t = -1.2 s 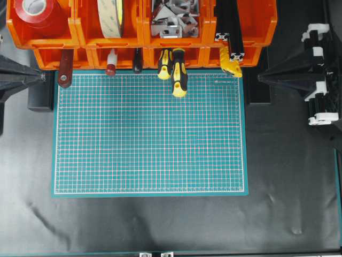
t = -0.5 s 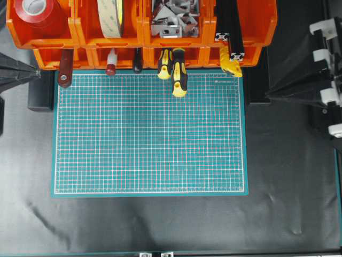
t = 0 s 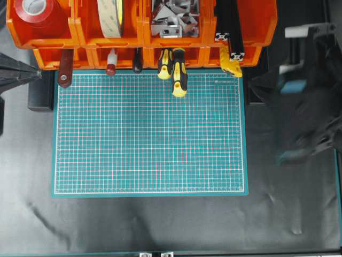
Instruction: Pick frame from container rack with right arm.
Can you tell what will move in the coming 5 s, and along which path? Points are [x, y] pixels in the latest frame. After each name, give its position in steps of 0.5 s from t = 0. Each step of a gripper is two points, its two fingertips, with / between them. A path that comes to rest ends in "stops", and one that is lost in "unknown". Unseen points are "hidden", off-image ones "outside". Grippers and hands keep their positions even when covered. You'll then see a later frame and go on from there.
black aluminium extrusion frame: [234, 25] [234, 25] [234, 25] [234, 25] [234, 25] [238, 24] [245, 23] [230, 100] [195, 167] [167, 161] [153, 146]
robot's left gripper: [32, 63]/[32, 68] [33, 64]/[32, 70] [32, 64]/[32, 69] [33, 65]/[33, 70] [34, 65]/[34, 70] [34, 65]/[33, 70] [32, 64]/[32, 70] [33, 63]/[32, 68] [30, 62]/[30, 67] [16, 57]/[15, 62] [4, 70]/[3, 76]
robot's right gripper: [251, 92]/[250, 84] [241, 80]/[242, 73] [240, 95]/[242, 61] [230, 86]/[237, 58] [230, 64]/[236, 35] [230, 55]/[234, 38] [241, 58]/[246, 47] [230, 140]/[237, 133] [203, 206]/[202, 200] [174, 185]/[168, 178] [159, 162]/[153, 155]

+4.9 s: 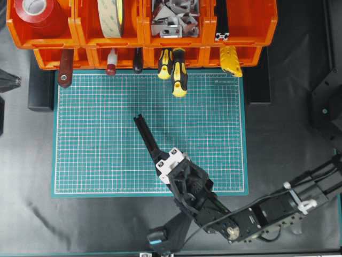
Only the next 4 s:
black aluminium extrusion frame: [152, 145] [158, 154] [160, 156] stops
robot's right gripper: [160, 164]/[154, 156] [166, 170]/[159, 162] [176, 181]/[160, 160] [181, 191]/[171, 162] [184, 198]/[181, 166] [203, 182]/[207, 144] [228, 170]/[238, 129] [244, 159]/[253, 118] [255, 149]/[262, 109]

